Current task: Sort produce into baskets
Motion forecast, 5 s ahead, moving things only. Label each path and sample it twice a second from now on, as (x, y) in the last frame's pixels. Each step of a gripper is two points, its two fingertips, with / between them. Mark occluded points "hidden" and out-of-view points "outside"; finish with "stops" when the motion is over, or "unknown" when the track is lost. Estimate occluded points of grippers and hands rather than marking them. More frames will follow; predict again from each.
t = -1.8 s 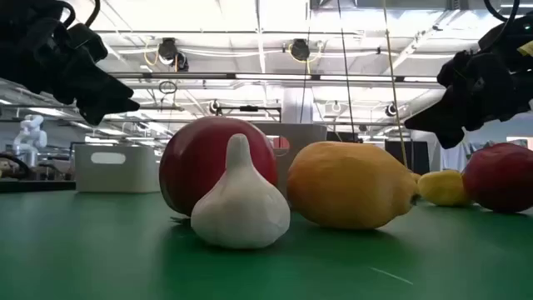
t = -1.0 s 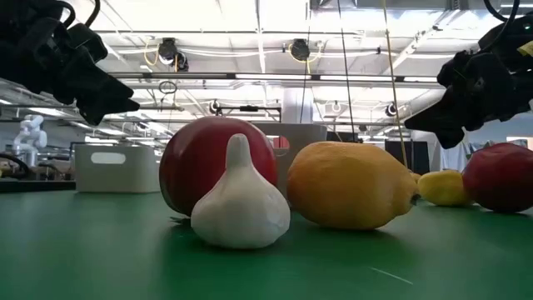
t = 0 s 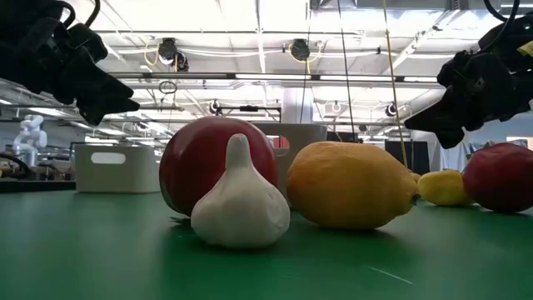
robot's left gripper: (138, 109)/(131, 96) (138, 109)/(131, 97) (138, 109)/(131, 96) (138, 109)/(131, 96) (143, 96)/(139, 77) (152, 55)/(146, 32) (161, 20)/outside (82, 20)/outside (28, 76)/outside (5, 115)/outside (3, 147)/outside
robot's right gripper: (404, 128)/(404, 128) (404, 127)/(404, 127) (404, 128)/(404, 128) (404, 127)/(404, 127) (400, 116)/(400, 116) (397, 45)/(397, 45) outside outside outside outside outside

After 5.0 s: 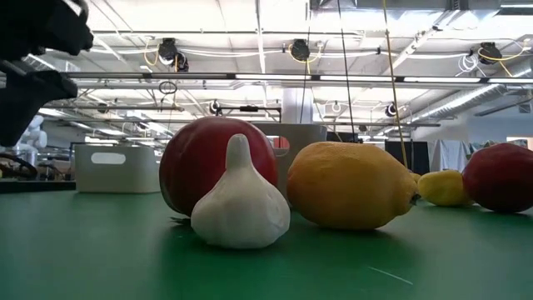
pale yellow lemon: hidden (1, 179) (3, 178) (47, 154) (92, 130) (137, 106) (145, 133) (151, 150) hidden hidden hidden
robot's left gripper: (3, 147)/outside outside outside (42, 134)/(4, 126) (140, 68)/(145, 60) (132, 112)/(142, 111) (139, 143)/(148, 144) (150, 154)/(159, 155) (150, 151)/(163, 152) (184, 130)/(192, 123) (239, 93)/(229, 77)

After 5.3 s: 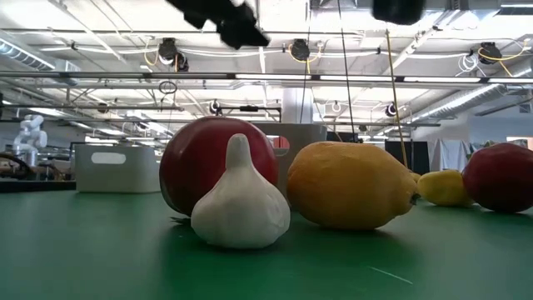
orange-yellow lemon: (351, 185) (351, 185) (351, 185) (351, 185) (344, 183) (351, 173) (354, 117) (262, 55) (171, 65) (131, 130) (126, 149)
robot's left gripper: (267, 45)/(242, 20) (359, 11)/outside (373, 121)/(344, 109) (369, 137)/(325, 142) (363, 179)/(317, 201) (360, 181)/(320, 199) (382, 88)/(366, 81) (266, 32)/(259, 19) (169, 68)/(174, 64) (128, 133)/(143, 132) (123, 153)/(141, 153)
robot's right gripper: outside outside outside outside outside outside outside outside outside outside/(307, 7) (311, 22)/(312, 35)

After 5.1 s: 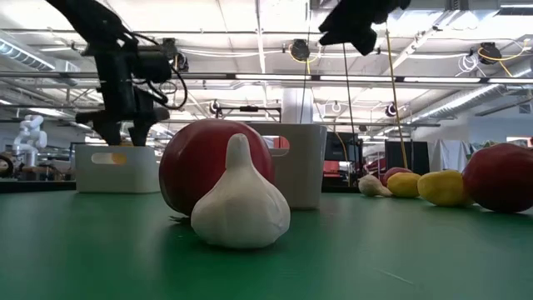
yellow lemon: (446, 188) (446, 188) (446, 188) (446, 188) (446, 188) (446, 188) (446, 188) (446, 188) (418, 148) (372, 80) (339, 28)
red tomato: (503, 178) (503, 178) (503, 178) (503, 178) (503, 178) (503, 178) (503, 178) (503, 178) (511, 178) (523, 178) (528, 179)
robot's left gripper: (121, 157)/(140, 157) (123, 165)/(145, 167) (126, 161)/(147, 164) (181, 122)/(196, 116) (216, 103)/(226, 90) (216, 103)/(226, 90) (217, 102)/(227, 90) (217, 102)/(227, 90) (217, 101)/(226, 89) (245, 51)/(246, 24) outside
robot's right gripper: (319, 32)/(319, 43) (323, 43)/(324, 53) (314, 32)/(317, 43) (341, 62)/(343, 72) (398, 110)/(409, 120) (423, 149)/(446, 156) (419, 160)/(445, 169) (430, 189)/(454, 190) (432, 190)/(446, 191) (353, 101)/(363, 113) outside/(328, 26)

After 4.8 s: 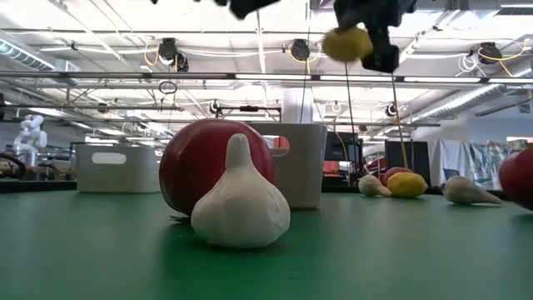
yellow lemon: (347, 44) (329, 10) (320, 5) (317, 7) (315, 7) (240, 55) (159, 107) (116, 141) hidden hidden hidden
red tomato: (530, 178) (526, 179) (518, 179) (520, 179) (527, 179) stops
robot's left gripper: outside outside outside outside outside (244, 50)/(239, 45) (146, 113)/(143, 112) (117, 140)/(114, 141) (117, 140)/(114, 142) (171, 95)/(178, 83) (194, 82)/(201, 69)
robot's right gripper: (337, 35)/(341, 57) outside/(317, 9) outside/(315, 15) outside/(310, 17) outside/(308, 22) (319, 8)/(323, 41) (319, 14)/(322, 45) (321, 19)/(324, 48) (347, 70)/(357, 88) (378, 124)/(389, 130) (389, 159)/(393, 157)

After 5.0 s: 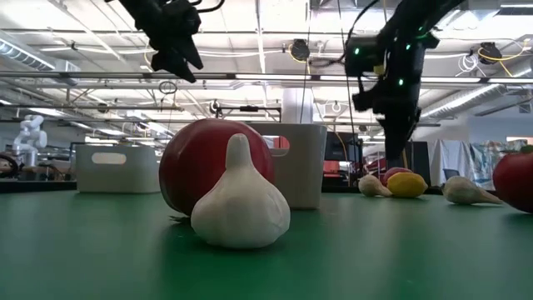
yellow lemon: (406, 185) (406, 185) (406, 185) (386, 158) (305, 113) (197, 93) (145, 127) (139, 142) hidden hidden hidden
robot's left gripper: (194, 82)/(201, 69) (193, 83)/(203, 67) (194, 81)/(204, 65) (189, 63)/(197, 46) (164, 40)/(170, 23) (170, 28)/(175, 10) (169, 28)/(175, 10) (167, 31)/(175, 12) (164, 36)/(172, 19) (147, 61)/(151, 46) (218, 121)/(219, 114)
robot's right gripper: (390, 162)/(394, 160) (400, 183)/(401, 174) (411, 197)/(410, 188) (403, 181)/(404, 175) (295, 107)/(303, 114) (183, 88)/(194, 99) (132, 119)/(145, 128) (126, 132)/(144, 143) (137, 121)/(156, 133) (268, 92)/(274, 106) (332, 68)/(335, 84)

